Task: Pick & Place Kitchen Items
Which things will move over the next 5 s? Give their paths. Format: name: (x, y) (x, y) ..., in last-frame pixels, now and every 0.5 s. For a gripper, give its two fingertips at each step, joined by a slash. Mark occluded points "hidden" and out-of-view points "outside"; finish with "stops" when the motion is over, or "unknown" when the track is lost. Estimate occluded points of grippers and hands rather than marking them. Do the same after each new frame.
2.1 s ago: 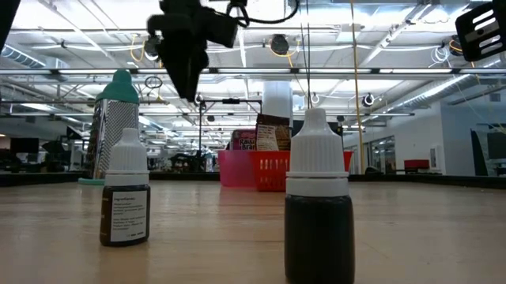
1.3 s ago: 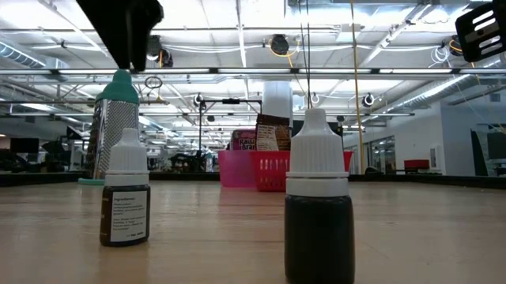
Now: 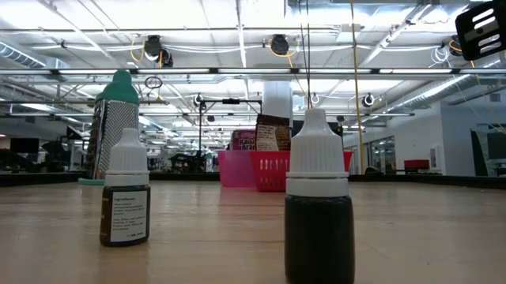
yellow dropper bottle: hidden hidden hidden hidden hidden hidden (131, 84) (218, 55) (249, 50) (279, 50) (305, 50)
robot's left gripper: outside outside outside outside outside (5, 92)/(7, 88) (134, 74)/(136, 68) (226, 30)/(227, 19) (241, 29)/(243, 17) (273, 36)/(277, 25) (311, 24)/(316, 16)
robot's right gripper: outside outside outside outside outside outside/(488, 17) (491, 12)/(457, 30) (438, 27)/(418, 41) (372, 37)/(360, 49) (329, 37)/(317, 58) (313, 44)/(302, 63)

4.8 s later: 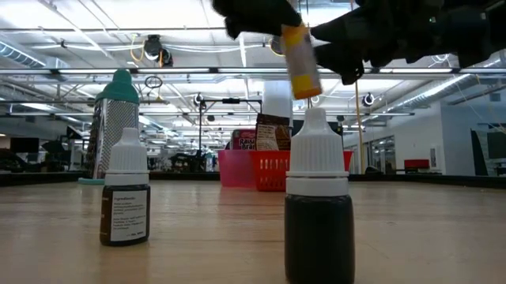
yellow dropper bottle: (299, 53) (315, 45) (316, 46) (316, 47) (315, 47) (317, 49) (364, 20) hidden hidden hidden hidden
robot's left gripper: (297, 33)/(300, 24) (312, 25)/(317, 16) (312, 26)/(316, 17) (311, 26)/(316, 17) (310, 27)/(315, 19) (296, 40)/(304, 29) (262, 51)/(267, 42) (262, 51)/(267, 41) stops
robot's right gripper: (311, 45)/(302, 64) (312, 42)/(301, 62) (310, 46)/(302, 62) (309, 49)/(303, 61) (309, 50)/(303, 61) (310, 51)/(304, 63) (346, 22)/(333, 36) outside outside outside outside

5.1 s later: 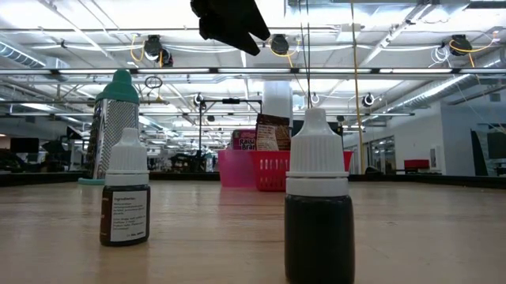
robot's left gripper: (260, 53)/(270, 39) (260, 54)/(270, 39) (260, 54)/(270, 39) (260, 54)/(270, 39) (260, 54)/(270, 39) (260, 53)/(270, 38) (258, 43)/(265, 24) (216, 93)/(208, 75) (174, 93)/(128, 48) (173, 165)/(106, 138) (165, 185)/(95, 166)

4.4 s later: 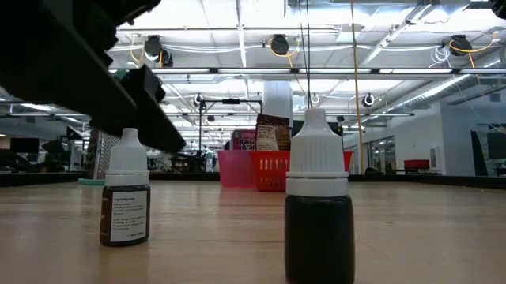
brown labeled dropper bottle: (126, 190) (131, 190) (136, 189) (162, 158) (273, 6) hidden (317, 1) (315, 1) (309, 1) (304, 2) (298, 2)
robot's left gripper: (178, 145)/(121, 113) (167, 187)/(89, 164) (140, 174)/(114, 166) (166, 158)/(152, 151) outside outside outside outside outside outside outside
robot's right gripper: outside outside outside outside outside outside/(379, 13) outside/(325, 25) outside/(302, 25) outside/(310, 13) (300, 21)/(296, 29) (309, 16)/(306, 21)

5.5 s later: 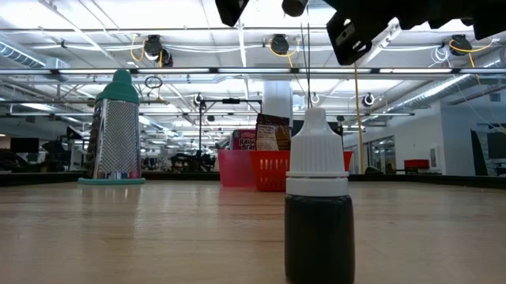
robot's right gripper: outside/(314, 8) outside/(297, 34) outside/(287, 21) outside/(274, 15) (281, 6)/(277, 16) (297, 4)/(291, 14) outside outside outside outside outside

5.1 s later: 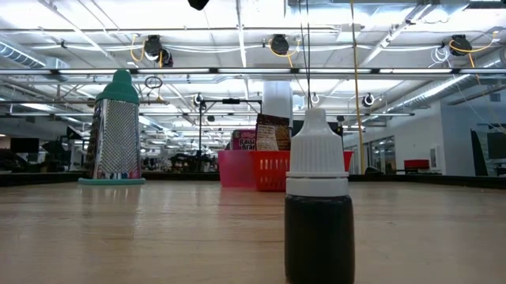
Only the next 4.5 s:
black dropper bottle with white cap: (319, 201) (319, 201) (319, 201) (319, 201) (319, 201) (322, 201) (329, 201) hidden hidden hidden
robot's left gripper: outside outside (280, 54)/(271, 18) (306, 124)/(302, 79) (323, 146)/(328, 102) (328, 193)/(345, 186) (336, 186)/(345, 178) (346, 174)/(346, 174) (359, 157)/(359, 156) (394, 108)/(395, 107)

